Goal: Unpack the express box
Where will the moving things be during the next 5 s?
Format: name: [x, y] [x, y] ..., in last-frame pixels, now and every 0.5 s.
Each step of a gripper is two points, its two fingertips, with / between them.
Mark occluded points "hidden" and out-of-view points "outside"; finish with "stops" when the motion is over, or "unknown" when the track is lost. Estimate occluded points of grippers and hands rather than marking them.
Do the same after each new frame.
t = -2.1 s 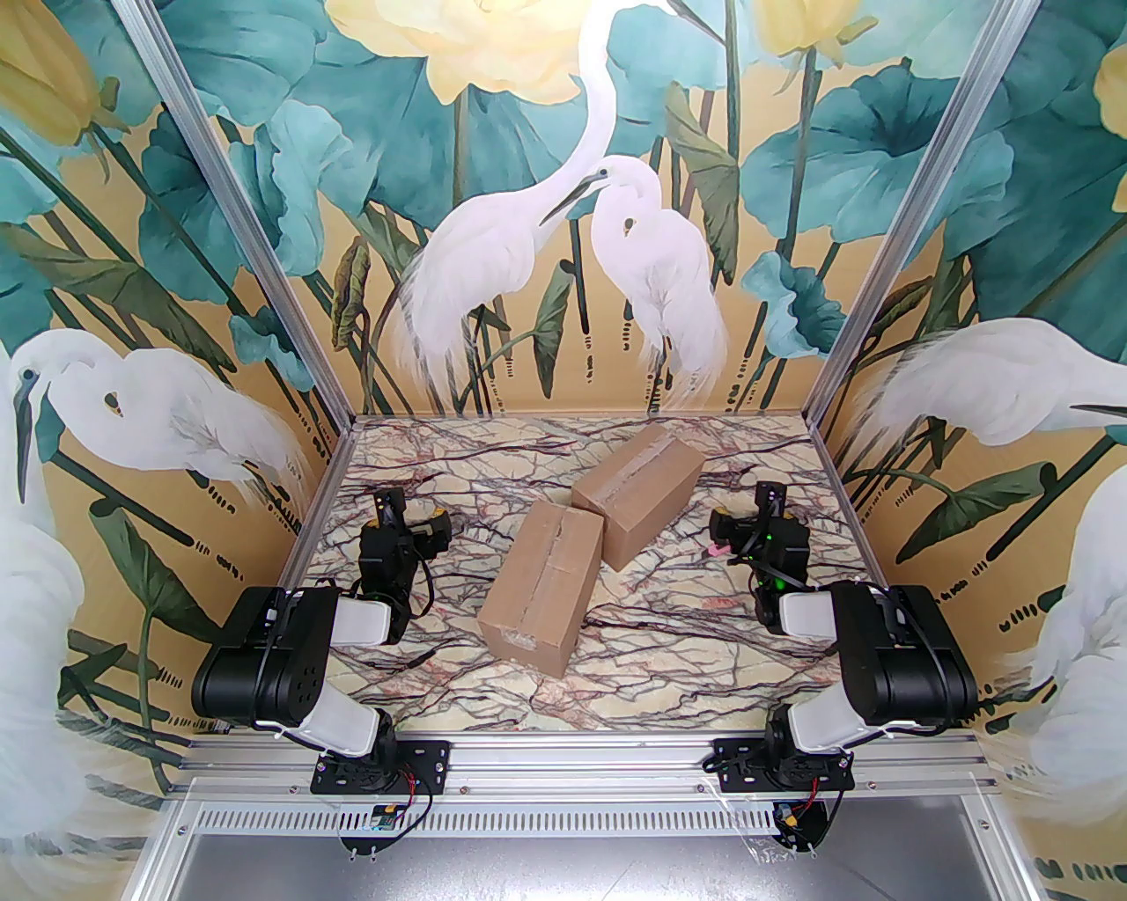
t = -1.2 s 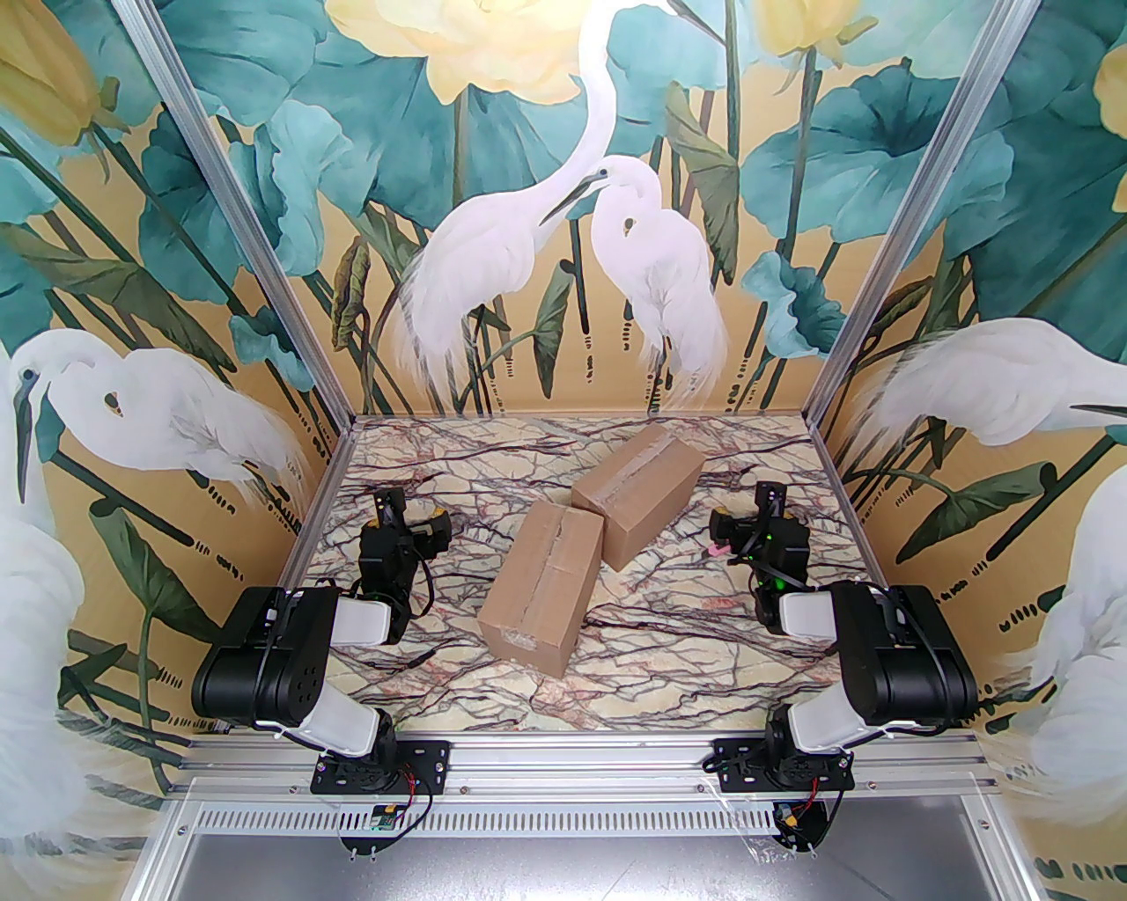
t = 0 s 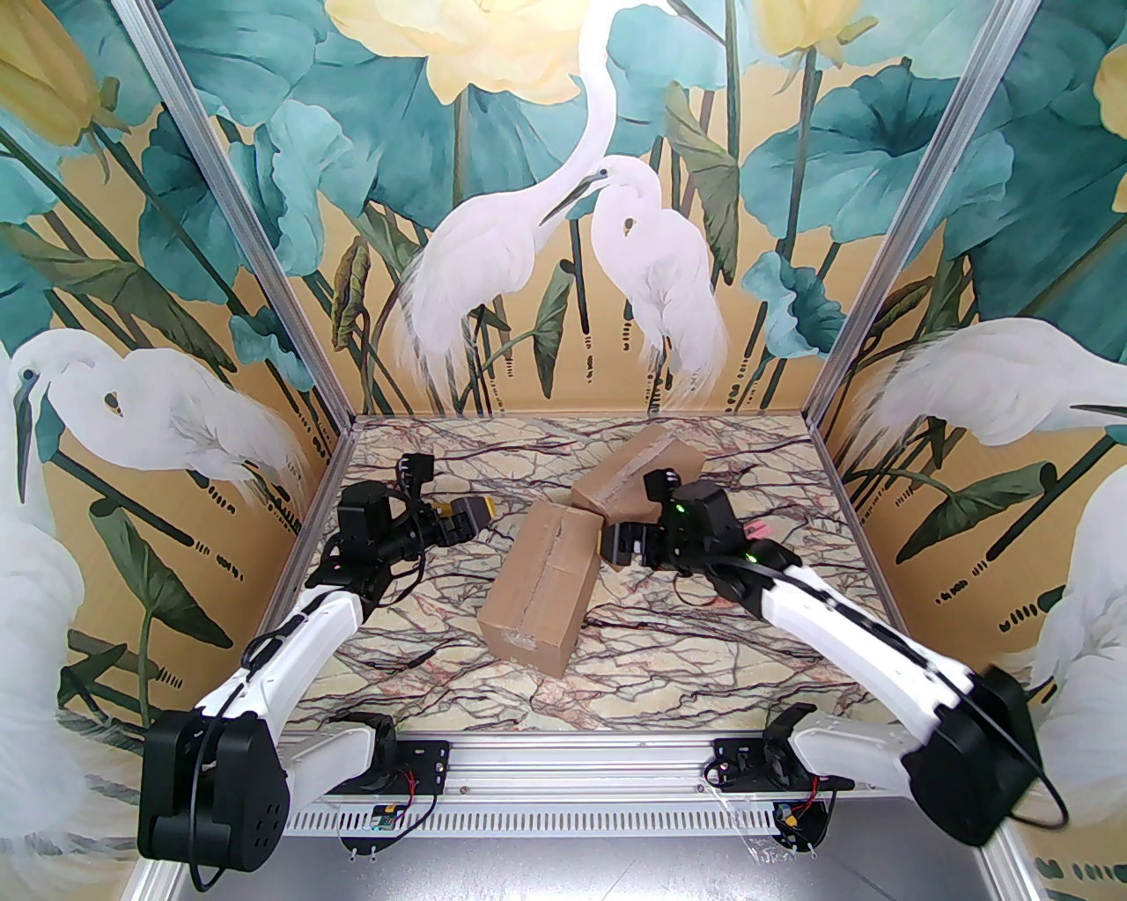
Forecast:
taped cardboard box: [637, 493] [625, 484] [613, 475] stops
pink utility knife: [736, 539] [736, 539] [736, 539] [736, 539] [736, 539] [736, 539] [736, 539] [739, 541] [741, 544] [720, 484] [692, 454]
left gripper: [495, 505]/[491, 500] [502, 524]/[499, 519] [509, 543]/[507, 538] [524, 557]/[522, 551] [541, 568]/[539, 563] [525, 551]/[484, 535] [525, 544]/[481, 526] [524, 534]/[478, 513] [523, 524]/[475, 500] [611, 486]/[576, 452] [671, 496]/[643, 465]
right gripper: [600, 544]/[602, 537] [565, 509]/[567, 502] [530, 475]/[532, 468] [611, 481]/[619, 469] [720, 498]/[738, 479] [741, 547]/[720, 517] [747, 547]/[727, 521] [747, 546]/[733, 527] [747, 544]/[738, 533] [718, 477]/[724, 470] [680, 456]/[687, 449]

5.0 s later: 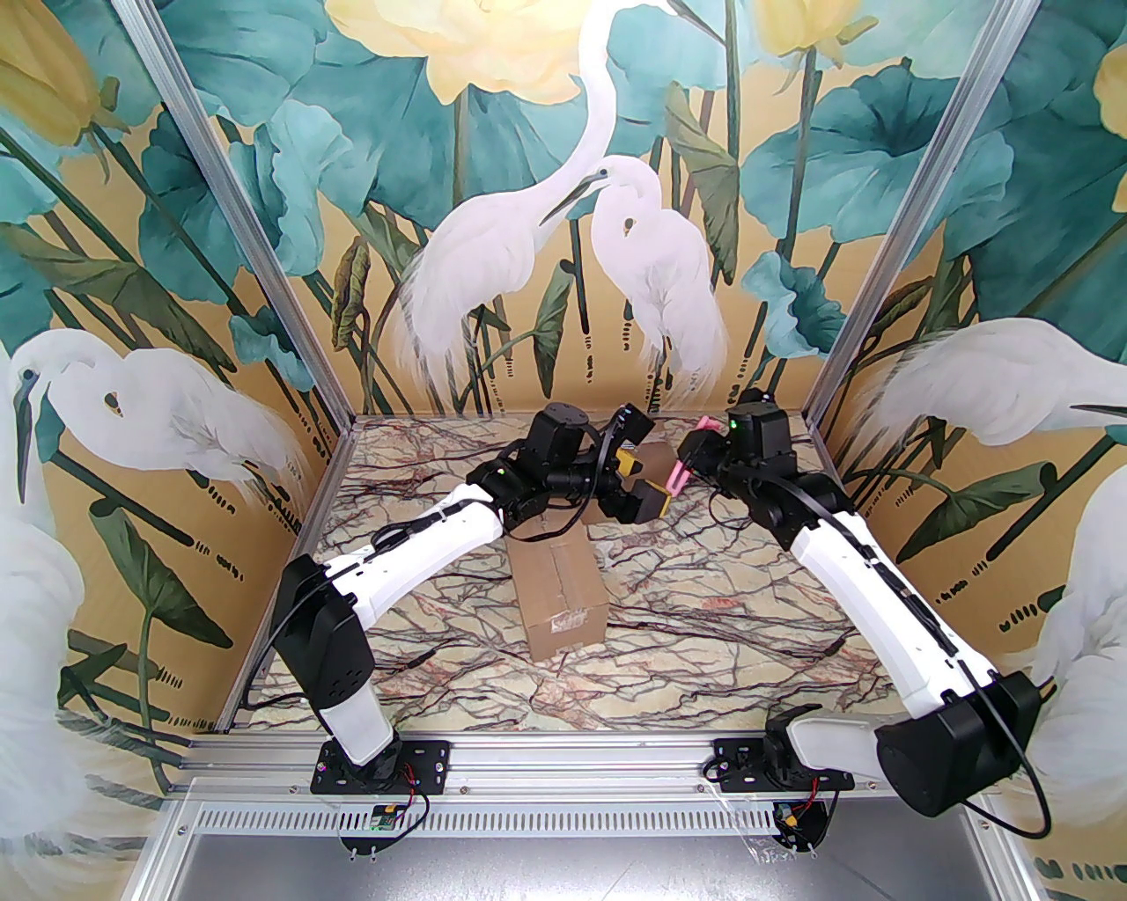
pink utility knife: [692, 454] [680, 445] [678, 440] [677, 435] [676, 430] [679, 428] [685, 430] [693, 435] [695, 438] [680, 445] [641, 458]
left gripper: [671, 496]/[643, 465] [680, 486]/[656, 463] [678, 480]/[659, 461] [673, 475]/[659, 460] [668, 471]/[659, 458] [672, 471]/[661, 458] [676, 477]/[665, 462] [683, 482]/[671, 468] [683, 486]/[671, 467] [666, 504]/[651, 478] [622, 531]/[611, 513]
right gripper: [680, 456]/[687, 449] [668, 451]/[675, 444] [669, 451]/[678, 442] [674, 452]/[684, 439] [679, 452]/[691, 437] [666, 452]/[686, 432] [660, 444]/[681, 427] [656, 440]/[672, 432] [657, 441]/[671, 433] [646, 446]/[657, 439] [613, 461]/[622, 453]

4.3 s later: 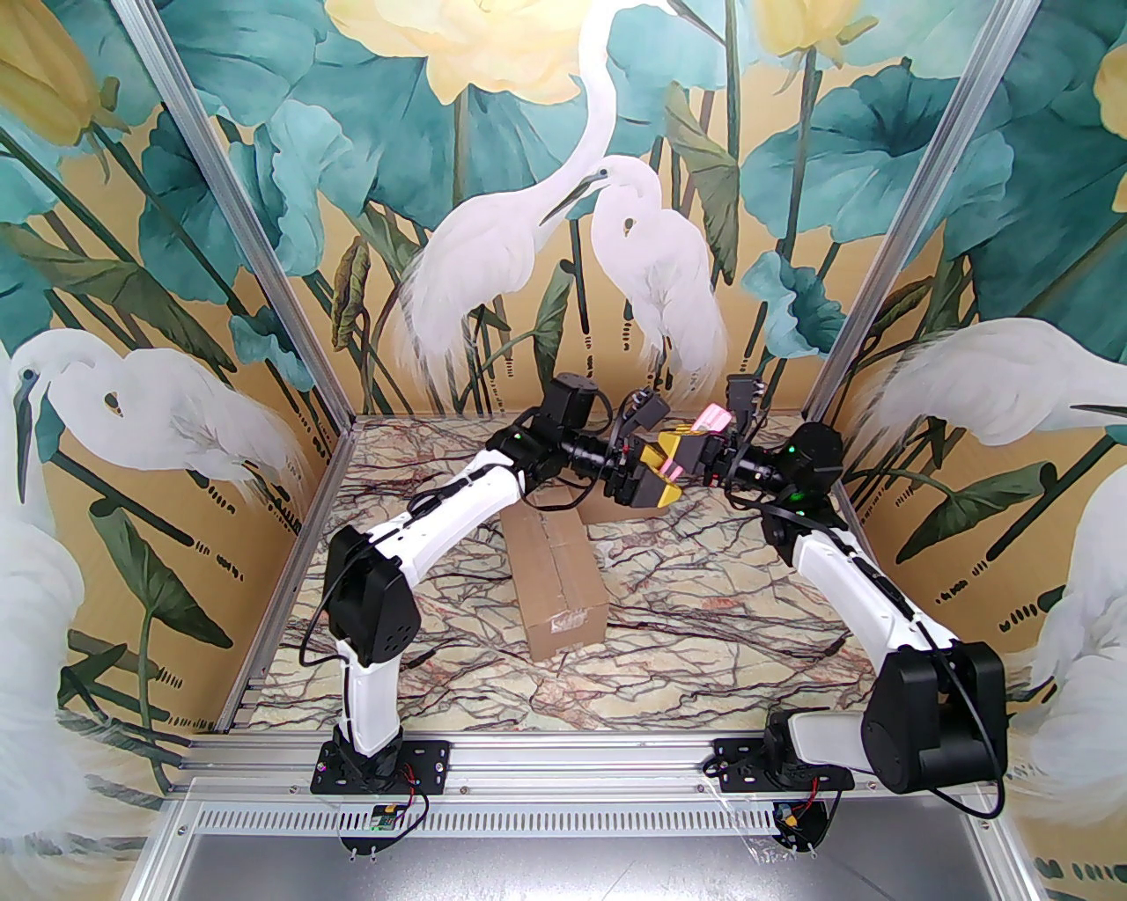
pink utility knife: [696, 440] [656, 453] [617, 466] [578, 479] [581, 469] [571, 455] [537, 475] [537, 475] [536, 480] [535, 486] [535, 493]
left gripper: [683, 493]/[667, 465] [639, 520]/[627, 499] [595, 547]/[588, 534] [551, 574]/[548, 568] [547, 558]/[544, 553] [516, 497]/[514, 492] [517, 503]/[516, 497] [523, 515]/[521, 510] stops
right gripper: [659, 440]/[671, 433] [626, 455]/[636, 447] [594, 470]/[600, 461] [562, 486]/[565, 475] [563, 472]/[566, 462] [544, 451]/[548, 441] [509, 468]/[512, 457] [507, 467]/[510, 457] [505, 472]/[510, 462] [504, 477]/[509, 467] [505, 482]/[511, 472]

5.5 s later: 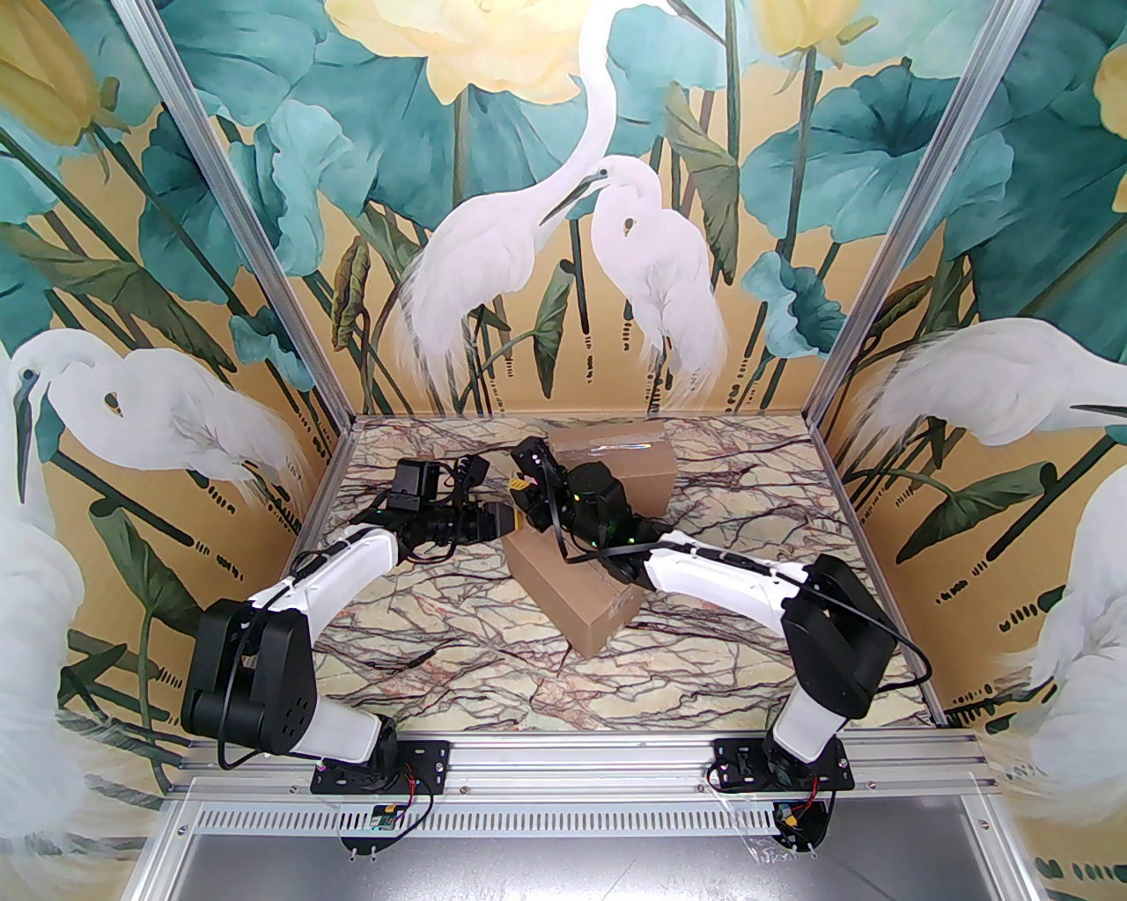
pink utility knife: [539, 500] [548, 505] [551, 506] [553, 507] [551, 507] [551, 505] [556, 503] [561, 501] [563, 503] [562, 509] [560, 515]
left gripper: [523, 521]/[521, 516] [523, 521]/[521, 516] [523, 519]/[521, 513] [525, 517]/[523, 512] [528, 480]/[527, 475] [537, 500]/[535, 494] stops

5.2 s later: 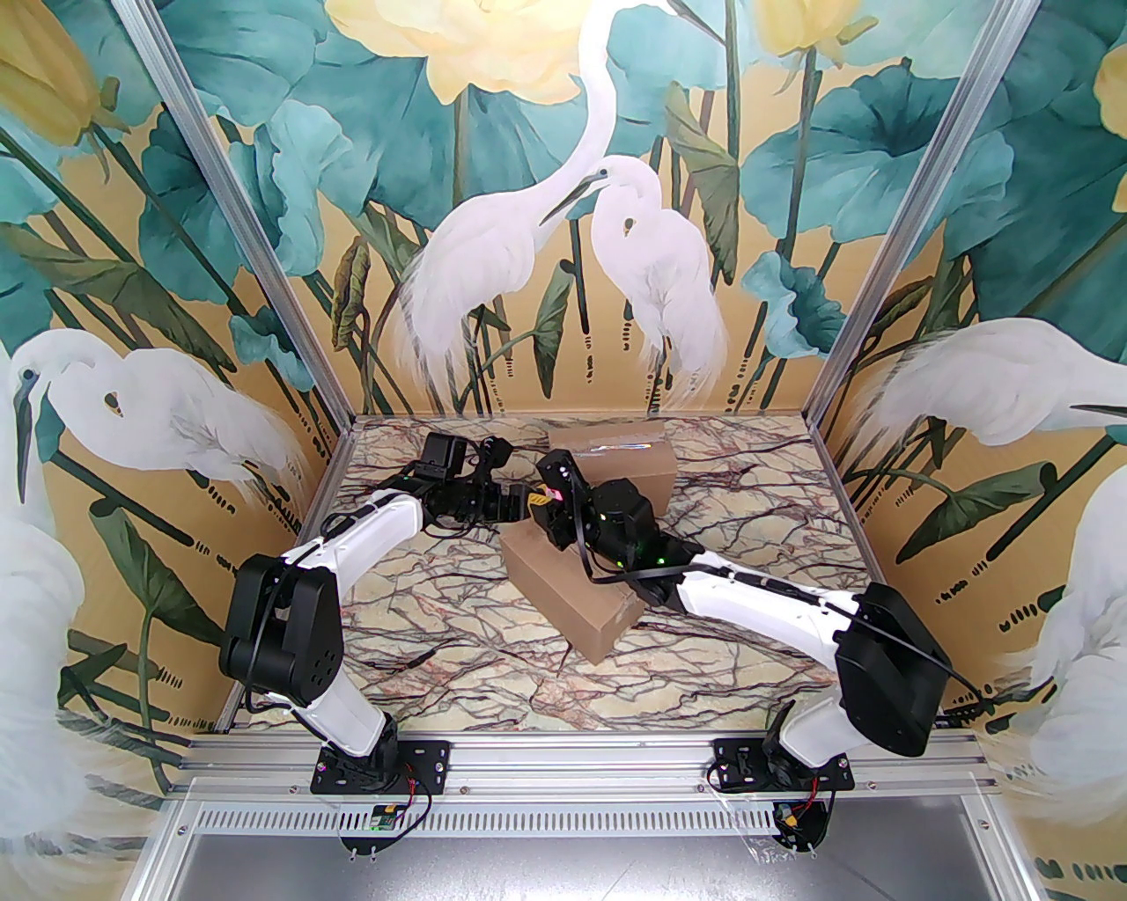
pink utility knife: [560, 517] [561, 519] [562, 521] [564, 525] [574, 534] [580, 536] [578, 533] [575, 529] [572, 523] [572, 507] [572, 509]
left gripper: [544, 505]/[542, 500] [547, 511]/[545, 506] [549, 517]/[548, 512] [552, 520]/[550, 515] stops
right gripper: [528, 503]/[534, 493] [531, 506]/[536, 495] [534, 509]/[539, 498] [535, 512]/[540, 502] [542, 522]/[547, 511] [547, 524]/[553, 514] [546, 523]/[552, 512] [545, 522]/[550, 511] [545, 518]/[550, 507] [548, 501]/[553, 491] [544, 505]/[549, 494]

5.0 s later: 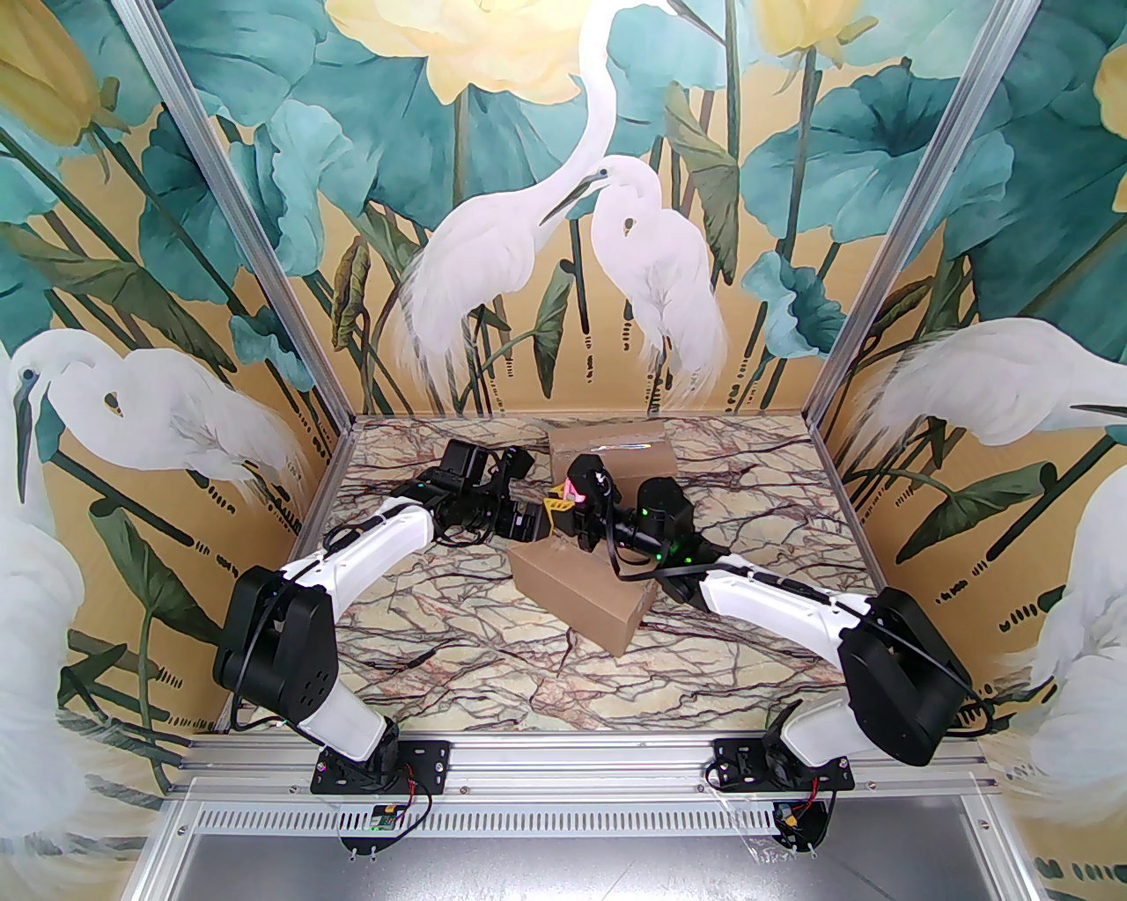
pink utility knife: [572, 509] [572, 512] [578, 519] [590, 525] [602, 530] [612, 536] [621, 543] [626, 545] [619, 528] [606, 495] [599, 475]
left gripper: [557, 524]/[555, 519] [557, 524]/[555, 519] [557, 524]/[555, 519] [561, 527]/[560, 522] [565, 529]/[563, 523] [567, 530]/[565, 524] [566, 529]/[565, 524] [562, 527]/[560, 522] [556, 522]/[553, 514] [563, 510]/[552, 491] [567, 503]/[551, 477]
right gripper: [544, 505]/[549, 494] [546, 509]/[551, 498] [553, 516]/[558, 505] [563, 521]/[568, 510] [575, 525]/[580, 515] [585, 532]/[590, 521] [593, 538]/[598, 527] [598, 540]/[603, 529] [592, 526]/[598, 515] [579, 497]/[585, 486] [570, 480]/[578, 468]

